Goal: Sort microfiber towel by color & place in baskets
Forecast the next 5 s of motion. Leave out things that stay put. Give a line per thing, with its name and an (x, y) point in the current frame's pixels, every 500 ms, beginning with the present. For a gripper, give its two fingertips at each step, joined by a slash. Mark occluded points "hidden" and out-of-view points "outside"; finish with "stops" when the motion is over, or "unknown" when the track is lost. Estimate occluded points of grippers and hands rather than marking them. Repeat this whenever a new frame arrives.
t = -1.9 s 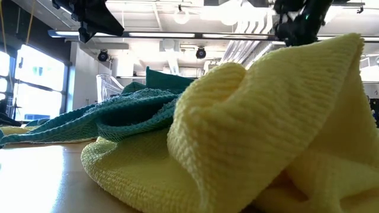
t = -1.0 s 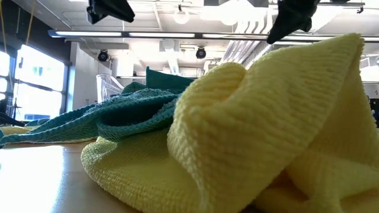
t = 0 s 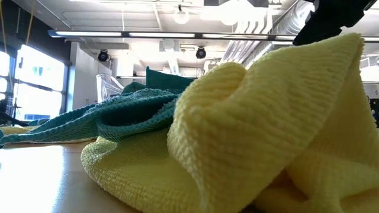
robot's right gripper: (291, 58)/(291, 58) (294, 58)/(294, 58) (294, 57)/(294, 57) (292, 53)/(292, 53) (292, 53)/(292, 53) (292, 53)/(292, 53) (284, 54)/(284, 54) (284, 54)/(284, 54) (285, 54)/(285, 54) (285, 54)/(285, 54) (239, 23)/(239, 28)

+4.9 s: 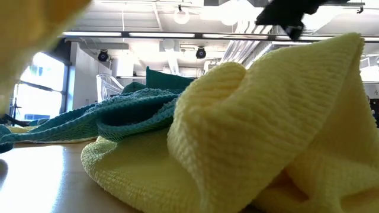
yellow microfiber towel: (25, 31) (126, 37) (156, 40) (197, 40) (244, 42) (283, 60) hidden hidden hidden hidden hidden
robot's left gripper: outside outside outside outside outside (146, 16)/(146, 10) (149, 18)/(150, 12) stops
robot's right gripper: (253, 33)/(253, 35) outside/(190, 7) (149, 11)/(157, 20) (174, 30)/(175, 30) (230, 29)/(230, 29) (278, 50)/(279, 50) (278, 91)/(278, 91) (288, 117)/(288, 117) (287, 132)/(291, 132) (280, 97)/(289, 99) (272, 79)/(282, 81)

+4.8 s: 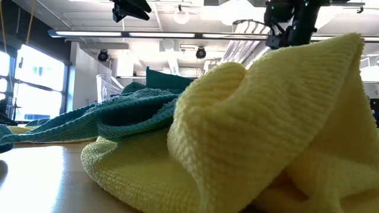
robot's right gripper: (279, 86)/(289, 88) (282, 98)/(284, 98) (290, 131)/(290, 131) (287, 106)/(288, 107) (279, 85)/(281, 85) (288, 124)/(288, 124) (294, 141)/(294, 141) (297, 126)/(297, 126) (296, 107)/(296, 107) (292, 111)/(292, 111) (291, 129)/(291, 129)

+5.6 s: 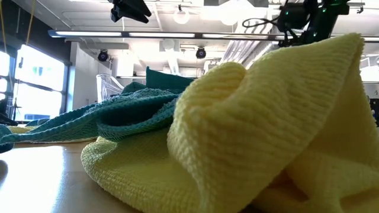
teal microfiber towel: (62, 123) (62, 123) (62, 123) (62, 123) (62, 123) (63, 123) (69, 120) (83, 114) (129, 63) (179, 48) (181, 71)
robot's left gripper: (148, 22)/(150, 17) (148, 23)/(149, 18) (137, 31)/(138, 26) (119, 63)/(123, 60) (95, 95)/(101, 94) (86, 119)/(93, 120) (85, 136)/(90, 138) (96, 102)/(96, 102) (133, 47)/(133, 47) (186, 22)/(186, 22) (187, 66)/(187, 66)
robot's right gripper: (295, 97)/(295, 97) (288, 87)/(288, 87) (254, 58)/(254, 58) (241, 63)/(241, 63) (232, 87)/(232, 87) (232, 87)/(232, 87) (233, 89)/(233, 89) (248, 87)/(248, 87) (271, 75)/(271, 75) (281, 80)/(281, 80) (284, 80)/(284, 80)

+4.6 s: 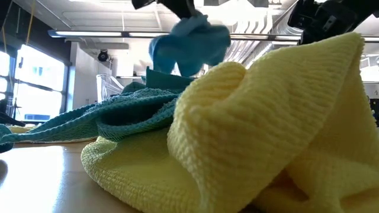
teal microfiber towel: (189, 46) (179, 77) (172, 97) (171, 98) (171, 99) (171, 100) (170, 102) (170, 99) stops
robot's left gripper: (192, 26)/(192, 26) (186, 77)/(186, 77) (181, 110)/(181, 110) (181, 111)/(195, 112) (181, 111)/(197, 112) (180, 115)/(196, 116) (181, 123)/(198, 123) (183, 107)/(199, 105) (178, 75)/(193, 72) (171, 112)/(187, 109) (175, 95)/(191, 91)

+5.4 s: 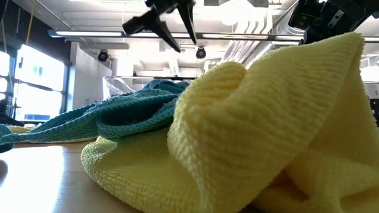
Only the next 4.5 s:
blue microfiber towel: hidden hidden hidden hidden hidden hidden hidden hidden (211, 50) (224, 33)
robot's left gripper: (181, 52)/(195, 45) (179, 53)/(189, 48) (174, 58)/(177, 56) (139, 58)/(141, 55) (113, 63)/(114, 59) (108, 62)/(109, 57) (108, 62)/(109, 57) (108, 63)/(109, 57) stops
robot's right gripper: (286, 80)/(286, 80) (276, 70)/(276, 70) (252, 46)/(252, 46) (217, 46)/(217, 46) (189, 69)/(189, 69) (178, 111)/(189, 112) (177, 135)/(191, 135) (186, 138)/(188, 138) (198, 79)/(198, 79) (231, 3)/(231, 4)

